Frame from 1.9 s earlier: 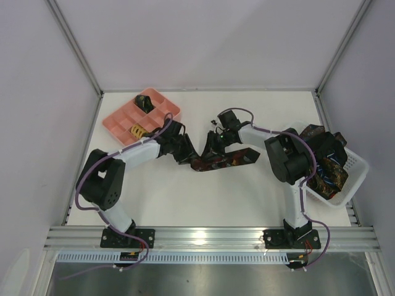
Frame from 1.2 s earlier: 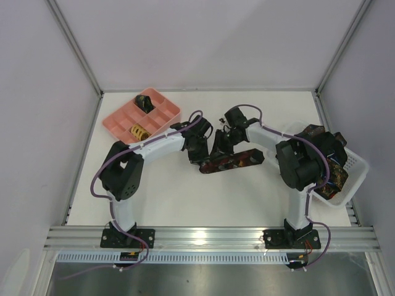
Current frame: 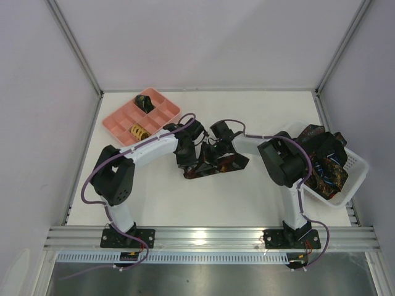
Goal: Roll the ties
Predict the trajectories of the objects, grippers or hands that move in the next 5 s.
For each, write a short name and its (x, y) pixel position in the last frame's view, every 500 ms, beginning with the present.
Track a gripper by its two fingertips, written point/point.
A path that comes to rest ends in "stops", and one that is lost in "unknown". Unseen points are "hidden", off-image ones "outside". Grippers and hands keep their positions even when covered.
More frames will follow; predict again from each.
dark red patterned tie: (217, 166) (215, 168) (213, 169) (212, 168) (212, 168) (211, 167) (205, 163) stops
robot's left gripper: (188, 169)/(193, 169) (192, 169)/(197, 168) (190, 169)/(194, 169) (190, 173)/(194, 173) (186, 170)/(202, 169) (193, 157)/(212, 155) (184, 150)/(196, 147) (194, 159)/(199, 158) (204, 162)/(208, 161) (205, 152)/(209, 151) (179, 175)/(189, 169)
robot's right gripper: (193, 172)/(193, 172) (200, 171)/(200, 171) (191, 171)/(191, 171) (206, 164)/(206, 164) (212, 172)/(212, 172) (213, 166)/(213, 166) (209, 158)/(209, 158) (214, 158)/(215, 158) (214, 158)/(214, 158) (215, 156)/(216, 156) (197, 163)/(199, 163)

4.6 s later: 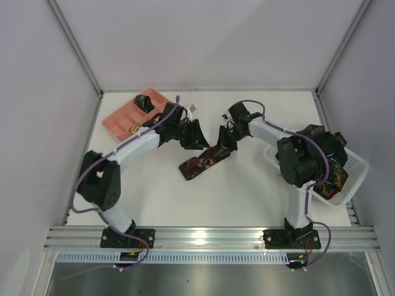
dark red patterned tie: (204, 162) (204, 162) (204, 162) (205, 162) (207, 162) (206, 160) (209, 157) (213, 154) (213, 154) (213, 154) (213, 157)
robot's left gripper: (202, 148)/(208, 146) (178, 182)/(188, 175) (181, 182)/(191, 172) (182, 177)/(192, 167) (184, 167)/(192, 161) (192, 163)/(200, 157) (198, 159)/(206, 153) (203, 155)/(211, 149) (210, 148)/(220, 143) (201, 123)/(211, 121) (198, 143)/(208, 142)
robot's right gripper: (214, 156)/(215, 156) (196, 163)/(198, 163) (198, 164)/(199, 164) (197, 164)/(198, 164) (197, 164)/(198, 164) (197, 163)/(198, 163) (206, 158)/(208, 159) (219, 151)/(220, 152) (226, 151)/(228, 151) (231, 165)/(232, 166) (225, 171)/(226, 172)

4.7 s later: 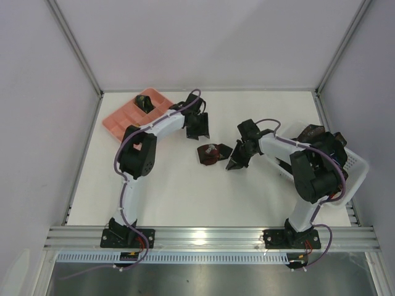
dark red patterned tie: (214, 154) (213, 159) (213, 165) (213, 169) (213, 169) (215, 169) (220, 170) (220, 170) (220, 170) (206, 161) (206, 160)
robot's left gripper: (198, 139)/(209, 137) (198, 147)/(207, 146) (197, 169)/(207, 167) (190, 173)/(199, 171) (196, 170)/(199, 170) (197, 172)/(200, 172) (191, 168)/(195, 168) (190, 171)/(193, 170) (185, 169)/(194, 167) (171, 168)/(184, 162) (181, 171)/(194, 162)
robot's right gripper: (227, 167)/(229, 168) (226, 176)/(227, 177) (226, 176)/(227, 177) (230, 180)/(231, 180) (225, 182)/(227, 183) (224, 178)/(226, 178) (228, 178)/(230, 178) (237, 168)/(237, 168) (229, 182)/(229, 182) (207, 174)/(207, 174) (214, 150)/(217, 151)

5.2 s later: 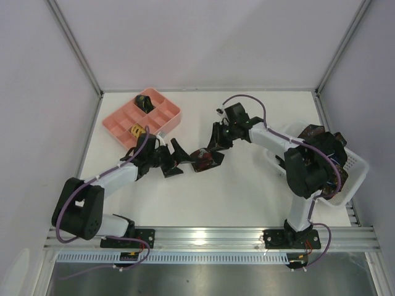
dark red patterned tie: (207, 160) (206, 159) (204, 159) (204, 159) (204, 159) (205, 159) (201, 159) (203, 164) stops
robot's left gripper: (183, 170)/(194, 160) (185, 173)/(196, 160) (188, 168)/(199, 155) (194, 165)/(205, 152) (196, 164)/(208, 152) (201, 159)/(203, 157) (197, 158)/(198, 157) (197, 168)/(208, 157) (187, 179)/(202, 168) (184, 143)/(194, 141) (188, 148)/(192, 148)
robot's right gripper: (208, 150)/(211, 150) (208, 155)/(209, 155) (208, 155)/(209, 155) (208, 154)/(209, 155) (208, 155)/(209, 155) (208, 153)/(209, 153) (214, 145)/(215, 145) (216, 153)/(217, 154) (218, 153)/(219, 154) (219, 177)/(219, 177) (207, 182)/(208, 182)

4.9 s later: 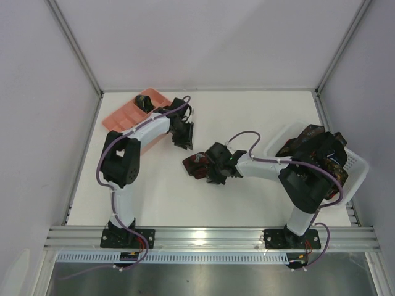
robot's left gripper: (187, 148)/(191, 148) (190, 151)/(194, 151) (191, 152)/(195, 153) (186, 157)/(189, 157) (186, 155)/(189, 155) (187, 161)/(190, 161) (189, 151)/(192, 151) (164, 154)/(176, 153) (171, 178)/(185, 169) (184, 179)/(195, 167) (189, 175)/(198, 162)
robot's right gripper: (208, 180)/(209, 180) (203, 179)/(204, 179) (206, 173)/(207, 173) (198, 169)/(198, 170) (207, 175)/(207, 175) (194, 169)/(195, 169) (207, 169)/(208, 169) (205, 143)/(207, 143) (195, 153)/(196, 154) (198, 157)/(199, 157) (200, 155)/(201, 156)

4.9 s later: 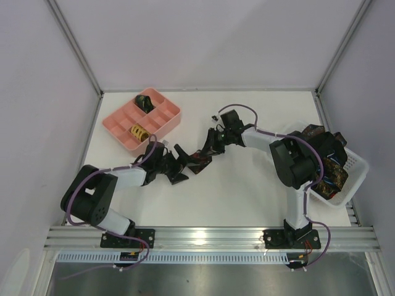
dark red patterned tie: (199, 162) (199, 162) (199, 162) (199, 161) (201, 160) (202, 159) (200, 159) (187, 150) (161, 136) (139, 135) (134, 138)
robot's left gripper: (188, 176)/(198, 163) (192, 174)/(200, 160) (194, 170)/(202, 156) (196, 168)/(203, 156) (198, 166)/(203, 158) (200, 164)/(204, 157) (198, 163)/(203, 157) (192, 164)/(197, 159) (155, 134)/(159, 128) (135, 143)/(139, 137) (130, 143)/(135, 137)
robot's right gripper: (200, 156)/(201, 156) (200, 155)/(201, 155) (201, 155)/(202, 155) (202, 155)/(202, 155) (202, 155)/(202, 155) (203, 154)/(203, 154) (203, 150)/(204, 151) (207, 141)/(208, 142) (208, 144)/(209, 144) (204, 148)/(205, 148) (205, 147)/(206, 147)

